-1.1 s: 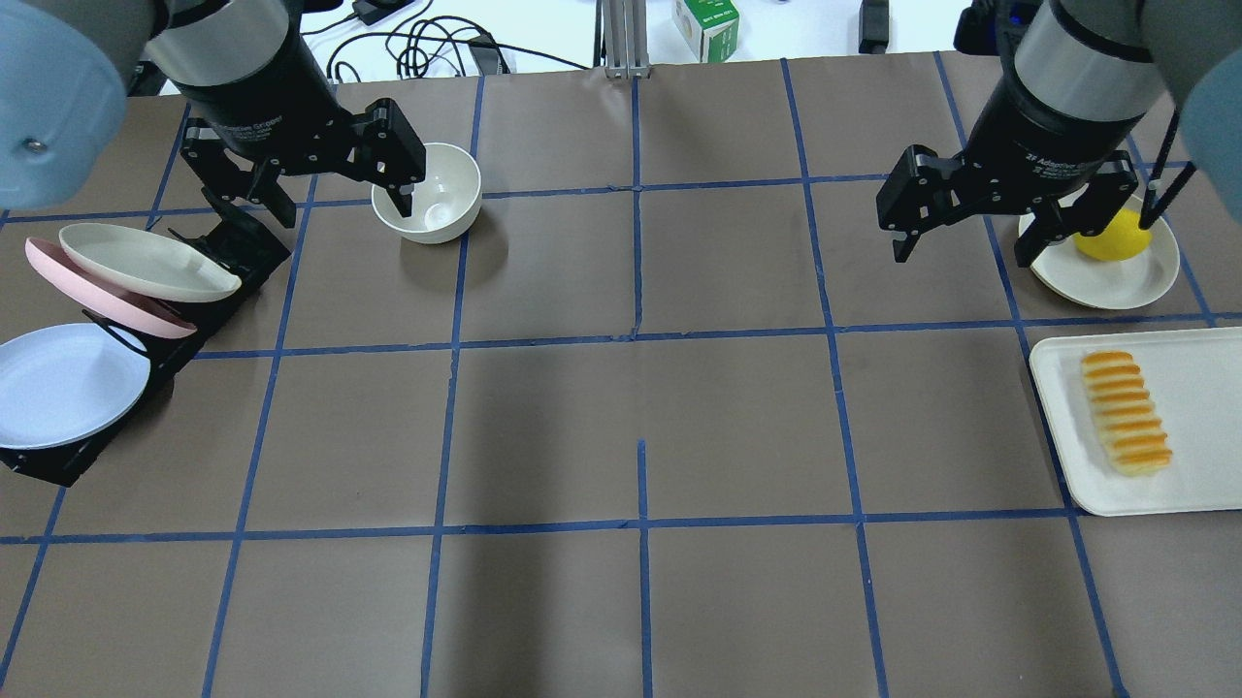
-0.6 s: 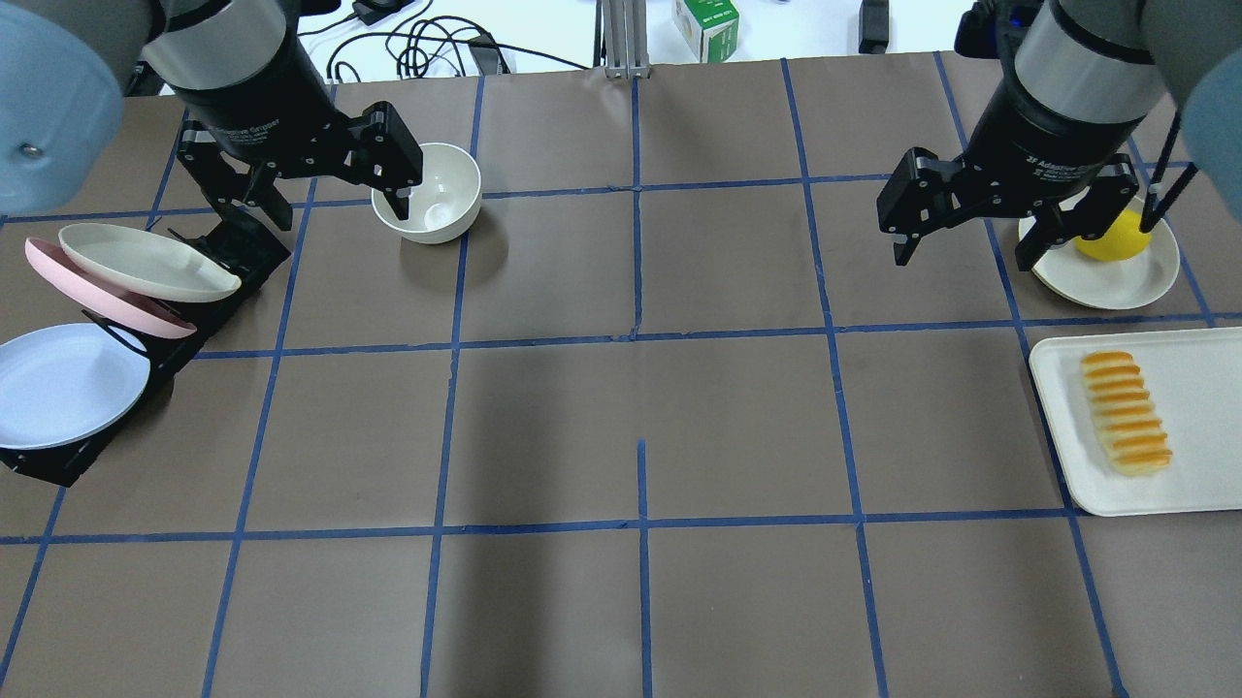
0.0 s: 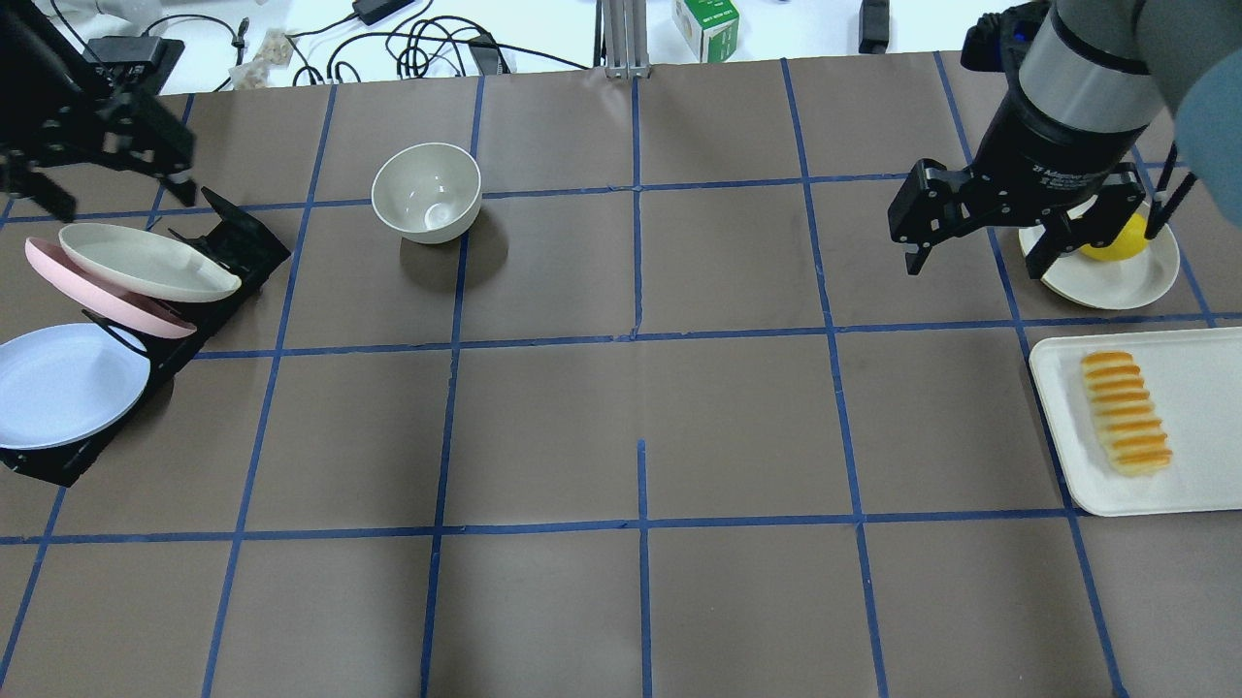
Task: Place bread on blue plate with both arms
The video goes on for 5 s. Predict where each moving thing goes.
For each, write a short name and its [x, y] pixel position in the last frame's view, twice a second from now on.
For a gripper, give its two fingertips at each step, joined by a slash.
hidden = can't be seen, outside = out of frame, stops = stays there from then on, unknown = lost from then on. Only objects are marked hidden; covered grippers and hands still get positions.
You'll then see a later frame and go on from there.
blue plate: [62, 384] [62, 384] [62, 384] [62, 384] [62, 384] [61, 385] [55, 388] [47, 388] [27, 386] [26, 394] [189, 341]
ridged golden bread: [1126, 411] [1126, 411] [1126, 411] [1126, 411] [1126, 411] [1126, 411] [1129, 413] [1137, 413] [1159, 383] [1158, 345] [1114, 326]
robot's left gripper: [74, 216]/[186, 200] outside outside outside outside outside outside outside outside outside [161, 321]/[161, 321]
robot's right gripper: [914, 268]/[1025, 272] [1020, 311]/[1128, 315] [1097, 351]/[1197, 355] [1114, 396]/[1202, 397] [1106, 402]/[1187, 402] [1093, 405]/[1170, 407] [1095, 406]/[1154, 408] [1117, 411]/[1129, 411] [1136, 376]/[1150, 376] [1130, 329]/[1140, 329] [1087, 311]/[1098, 311]

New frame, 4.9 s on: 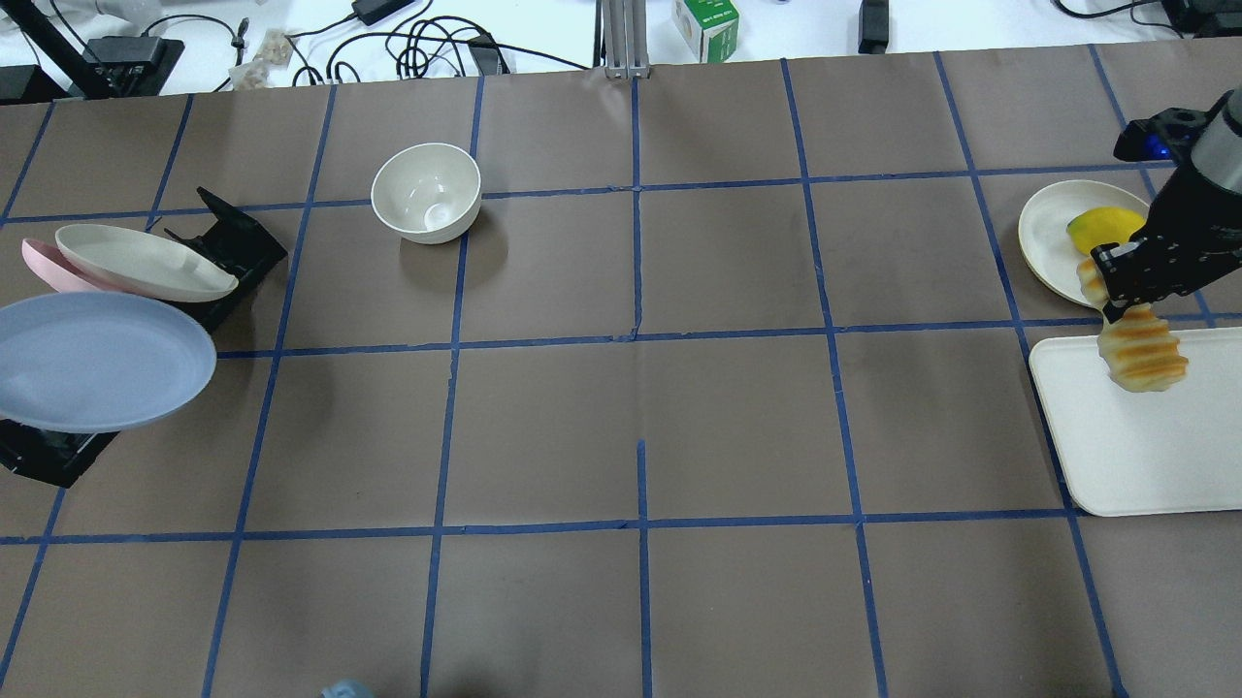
blue plate: [95, 363] [433, 297] [605, 333] [638, 357] stops
ridged golden bread: [1133, 330] [1042, 317] [878, 315] [775, 331] [702, 336] [645, 343] [636, 363] [634, 376] stops
robot's left gripper: [70, 342]/[70, 342] [376, 299]/[376, 299] [529, 339]/[529, 339] [557, 350]/[583, 342] [454, 276]/[529, 260] [322, 232]/[416, 229] [291, 223]/[390, 221] stops
robot's right gripper: [1098, 314]/[1109, 313] [1020, 303]/[1031, 304] [869, 299]/[879, 300] [767, 310]/[777, 311] [693, 316]/[702, 316] [639, 323]/[648, 323] [629, 346]/[638, 346] [621, 370]/[650, 368] [611, 347]/[674, 345] [693, 285]/[774, 291] [840, 226]/[932, 245]

